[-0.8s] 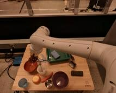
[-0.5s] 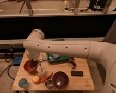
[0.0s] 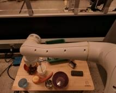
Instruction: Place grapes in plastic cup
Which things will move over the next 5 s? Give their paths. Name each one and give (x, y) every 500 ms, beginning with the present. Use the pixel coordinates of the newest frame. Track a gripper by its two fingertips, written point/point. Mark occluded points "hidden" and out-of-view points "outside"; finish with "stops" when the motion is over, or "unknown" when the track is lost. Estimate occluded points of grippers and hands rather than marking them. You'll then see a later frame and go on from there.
dark purple grape bunch: (32, 70) (30, 74) (27, 79) (24, 82) (24, 84) (22, 85) (18, 87) (17, 86) (17, 84) (18, 82) (19, 81)
robot's right gripper: (31, 67)/(30, 67) (28, 71)/(27, 71) (25, 76)/(24, 76) (22, 80)/(21, 81) (21, 82)/(20, 82) (19, 84)/(18, 84) (14, 86)/(13, 87) (14, 85)/(12, 85) (13, 83)/(12, 83) (15, 81)/(13, 81) (20, 78)/(8, 81)

